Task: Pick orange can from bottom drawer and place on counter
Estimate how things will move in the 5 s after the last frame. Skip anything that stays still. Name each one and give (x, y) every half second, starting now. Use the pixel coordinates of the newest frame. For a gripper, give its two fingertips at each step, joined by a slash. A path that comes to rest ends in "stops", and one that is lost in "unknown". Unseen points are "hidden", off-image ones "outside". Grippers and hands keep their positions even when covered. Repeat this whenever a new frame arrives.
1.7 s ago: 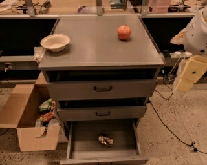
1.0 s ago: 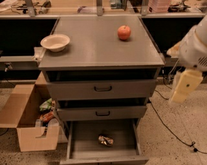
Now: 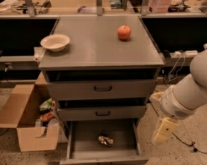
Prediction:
robot gripper: (151, 96)/(156, 143) (144, 103)/(147, 147) (136, 110)/(139, 150) (130, 116)/(132, 152) (127, 122)/(128, 156) (126, 123)/(127, 156) (122, 127)/(124, 156) (119, 130)/(121, 156) (117, 129)/(119, 155) (114, 129)/(116, 153) (111, 127)/(111, 151)

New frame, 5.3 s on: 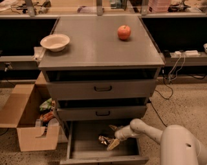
crushed orange can: (106, 141) (106, 141) (106, 141) (106, 141) (106, 141) (106, 141) (105, 141) (106, 141) (107, 140) (109, 139) (111, 139)
robot gripper: (109, 126)/(108, 150) (107, 126)/(105, 150) (107, 127)/(104, 150) (107, 129)/(104, 150) (107, 131)/(104, 150) (106, 135)/(104, 146) (105, 135)/(104, 146) (106, 135)/(105, 145) (106, 134)/(106, 142) (108, 134)/(109, 141) (110, 133)/(111, 139)

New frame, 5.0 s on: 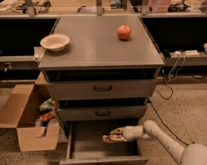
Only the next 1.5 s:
crushed orange can: (111, 139) (109, 136) (108, 130) (107, 126)
robot gripper: (110, 133)/(111, 139) (109, 131)/(109, 136) (107, 127)/(108, 131) (106, 126)/(107, 128)

